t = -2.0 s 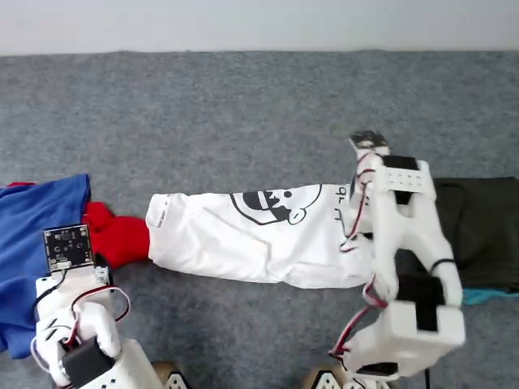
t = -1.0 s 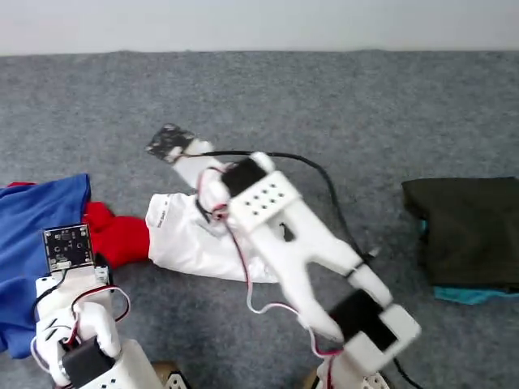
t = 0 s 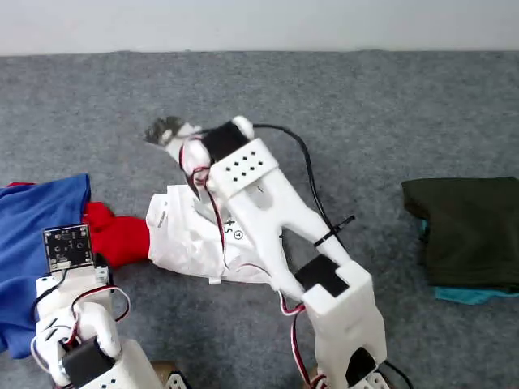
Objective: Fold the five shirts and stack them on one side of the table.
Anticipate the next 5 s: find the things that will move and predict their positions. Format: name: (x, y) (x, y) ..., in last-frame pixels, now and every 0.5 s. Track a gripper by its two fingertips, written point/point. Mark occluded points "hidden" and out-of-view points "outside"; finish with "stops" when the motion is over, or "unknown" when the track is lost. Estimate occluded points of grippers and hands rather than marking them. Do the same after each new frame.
white printed shirt: (217, 233) (217, 235) (217, 236) (217, 237) (216, 237) (215, 237) (215, 237) (215, 237) (215, 237) (216, 237) (241, 228)
left gripper: (88, 264)/(99, 256) (81, 266)/(91, 259) (74, 269)/(84, 261) (66, 271)/(76, 264) stops
right gripper: (205, 219)/(231, 216) (203, 233)/(228, 235) (201, 247)/(225, 254) (200, 262)/(221, 273) (185, 249)/(201, 255) (170, 236)/(180, 237) (169, 219)/(176, 216) (216, 226)/(227, 223) (216, 244)/(230, 245) (213, 255)/(233, 261) (249, 241)/(271, 248)

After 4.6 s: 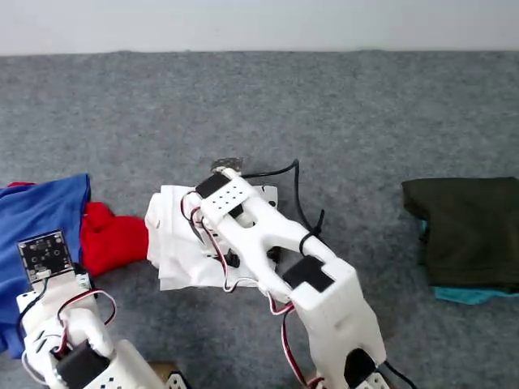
white printed shirt: (217, 237) (248, 226) (279, 216) (298, 210) (298, 210) (298, 210) (299, 210) (299, 211) stops
right gripper: (213, 257)/(234, 264) (258, 237)/(280, 243) (304, 218)/(325, 222) (326, 206)/(346, 209) (312, 209)/(329, 213) (292, 219)/(307, 223) (272, 230)/(285, 234) (256, 237)/(267, 243) (245, 240)/(256, 247) (255, 233)/(266, 238) (298, 220)/(312, 220)

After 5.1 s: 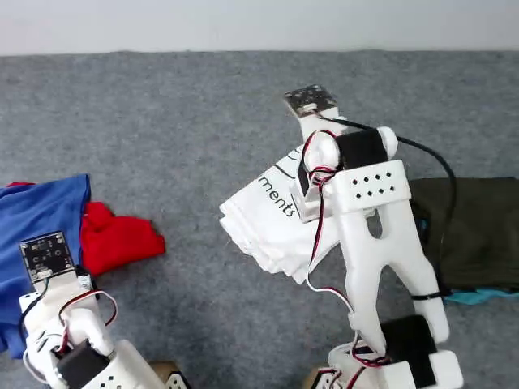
right gripper: (312, 218)/(327, 217) (323, 227)/(334, 239) (341, 211)/(351, 223) (356, 204)/(366, 212) (332, 210)/(343, 217) (292, 236)/(308, 246) (279, 250)/(296, 262) (281, 245)/(296, 257) (283, 240)/(295, 253) (287, 238)/(296, 247) (290, 232)/(298, 237)

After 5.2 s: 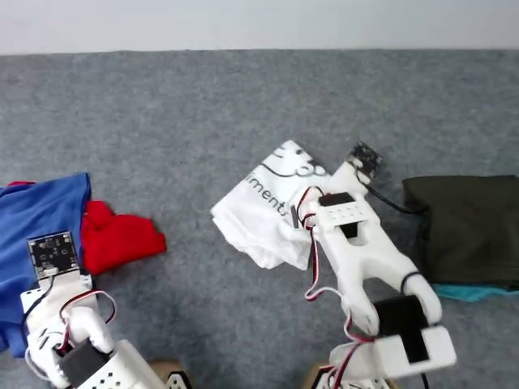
white printed shirt: (285, 207) (331, 206) (393, 203) (432, 200) (459, 206) (473, 216) (476, 222) (472, 223) (469, 224) (472, 224) (473, 229)
right gripper: (291, 228)/(298, 233) (337, 203)/(344, 207) (387, 202)/(394, 197) (419, 203)/(427, 197) (452, 208)/(459, 204) (490, 218)/(496, 218) (504, 217)/(514, 222) (461, 215)/(480, 221) (451, 229)/(465, 234) (517, 232)/(517, 238) outside

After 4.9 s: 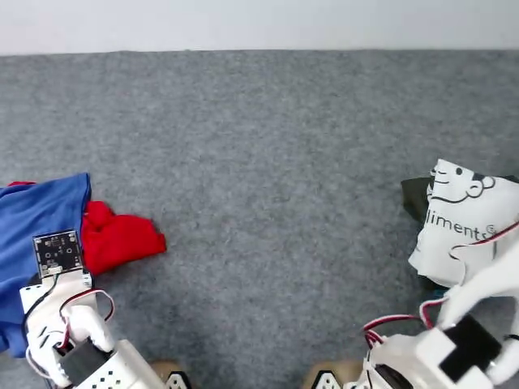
left gripper: (67, 271)/(77, 267) (67, 271)/(77, 267) (67, 271)/(77, 267) (69, 272)/(78, 267) (69, 272)/(79, 267) (69, 272)/(79, 267) (68, 271)/(77, 267) (83, 267)/(94, 262) (81, 279)/(101, 274) (67, 294)/(99, 292) (54, 310)/(97, 310)
right gripper: outside outside outside outside outside outside outside (429, 179)/(440, 185) (385, 183)/(395, 188) (370, 191)/(379, 196) (355, 199)/(363, 203)

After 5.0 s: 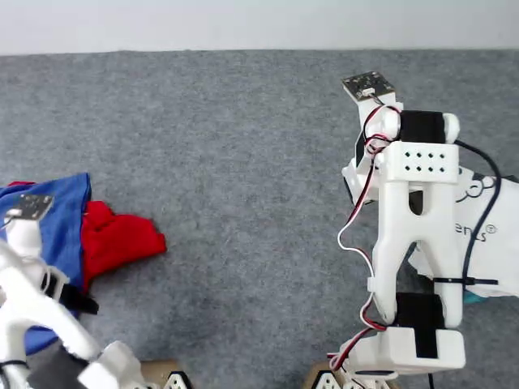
blue shirt: (34, 259) (34, 259) (28, 248) (43, 240) (103, 244) (207, 211) (212, 216) stops
left gripper: (54, 310)/(97, 310) (45, 330)/(84, 326) (20, 303)/(28, 303) (82, 232)/(90, 233) (223, 165)/(230, 168) (315, 145)/(324, 150) (193, 121)/(220, 122) (82, 154)/(118, 159) (78, 180)/(106, 178) (99, 183)/(107, 182) (106, 170)/(114, 170)
right gripper: (355, 199)/(363, 203) (355, 199)/(363, 203) (355, 199)/(363, 203) (363, 200)/(371, 204) (379, 200)/(387, 205) (385, 202)/(393, 207) (385, 202)/(393, 207) (385, 202)/(393, 207) (380, 212)/(388, 218) (380, 212)/(388, 218) (354, 198)/(363, 202)

